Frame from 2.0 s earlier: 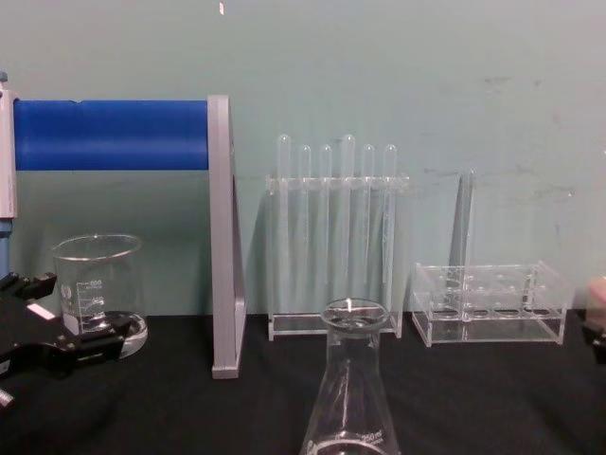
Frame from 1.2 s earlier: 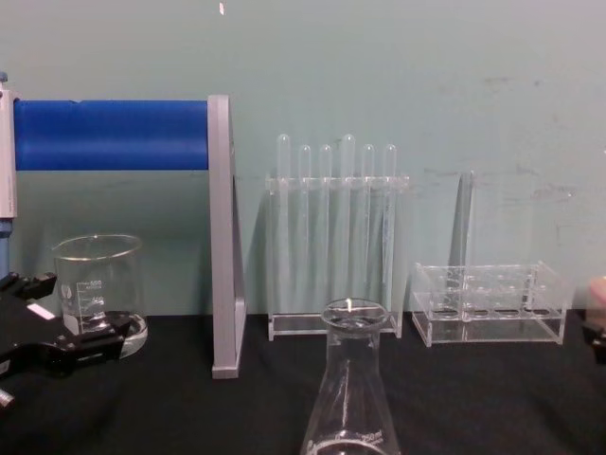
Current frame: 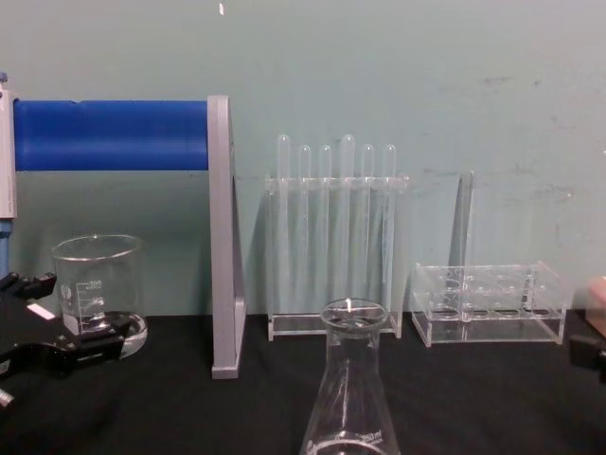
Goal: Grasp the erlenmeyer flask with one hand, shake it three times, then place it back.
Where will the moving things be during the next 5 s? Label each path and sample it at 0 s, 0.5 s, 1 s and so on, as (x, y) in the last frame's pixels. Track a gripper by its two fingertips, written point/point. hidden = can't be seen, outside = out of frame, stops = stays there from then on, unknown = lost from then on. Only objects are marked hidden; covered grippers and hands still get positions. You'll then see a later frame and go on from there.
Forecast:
glass erlenmeyer flask: (351, 419) (351, 419) (351, 419) (351, 419) (351, 419) (351, 419) (351, 419) (352, 419) (353, 418) (356, 415) (381, 328)
robot's right gripper: (575, 344)/outside (516, 387)/(556, 339) (421, 394)/(465, 338) (362, 390)/(410, 336) (321, 376)/(373, 326) (302, 369)/(355, 322) (309, 363)/(362, 319) (310, 359)/(363, 316) (319, 349)/(352, 323) (328, 343)/(352, 324) (355, 251)/(381, 236)

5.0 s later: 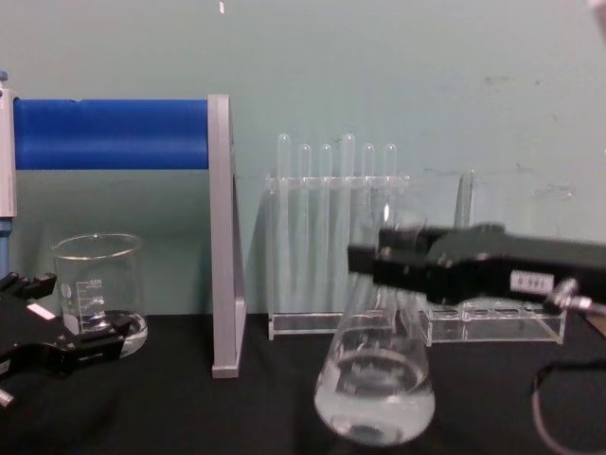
glass erlenmeyer flask: (381, 328) (405, 275) (408, 277) (395, 289) (378, 303) (338, 367) (330, 356) (392, 296) (442, 276) (408, 298) (344, 351)
robot's right gripper: (355, 251)/(381, 236) (381, 190)/(409, 176) (386, 190)/(414, 178) (390, 194)/(418, 182) (366, 207)/(394, 194) (287, 293)/(310, 265) (280, 280)/(307, 254) (367, 212)/(400, 201) (437, 204)/(472, 197) (381, 207)/(414, 198) (302, 256)/(328, 237)

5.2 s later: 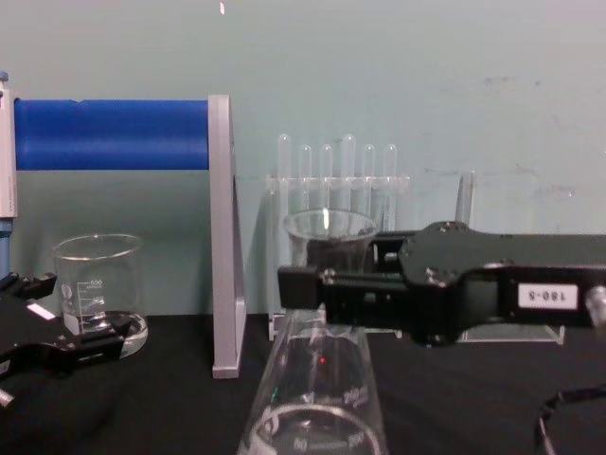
glass erlenmeyer flask: (318, 372) (308, 363) (372, 298) (428, 274) (420, 289) (366, 329) (313, 369) (313, 357) (348, 312) (428, 278) (401, 299)
robot's right gripper: (283, 277)/(307, 252) (272, 269)/(298, 245) (346, 211)/(380, 198) (414, 198)/(450, 192) (405, 199)/(441, 193) (310, 237)/(342, 224) (261, 278)/(289, 254) (247, 300)/(273, 269) (317, 227)/(350, 214) (409, 204)/(445, 198) (400, 203)/(435, 198)

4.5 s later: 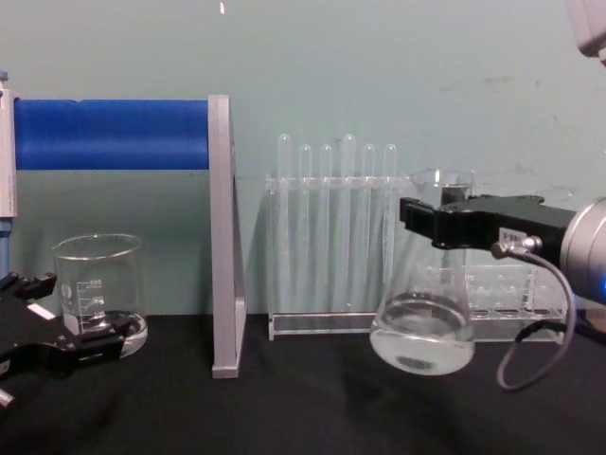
glass erlenmeyer flask: (428, 278) (401, 299) (373, 320) (346, 341) (344, 365) (342, 389) (342, 410) (344, 422) stops
robot's right gripper: (409, 204)/(445, 198) (400, 203)/(435, 198) (334, 238)/(366, 224) (314, 252)/(344, 234) (309, 287)/(338, 268) (314, 318)/(342, 299) (313, 338)/(342, 319) (314, 351)/(343, 332) (313, 353)/(345, 332) (298, 363)/(359, 324) (354, 370)/(409, 326)

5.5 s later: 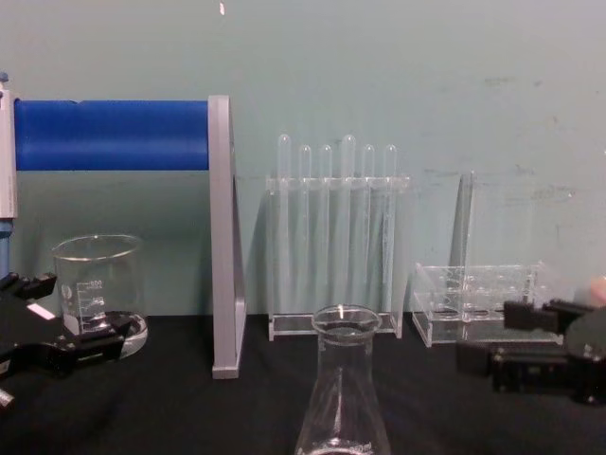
robot's right gripper: (461, 346)/(508, 307) (438, 275)/(501, 253) (410, 253)/(486, 241) (409, 311)/(484, 292) (412, 318)/(487, 298) stops

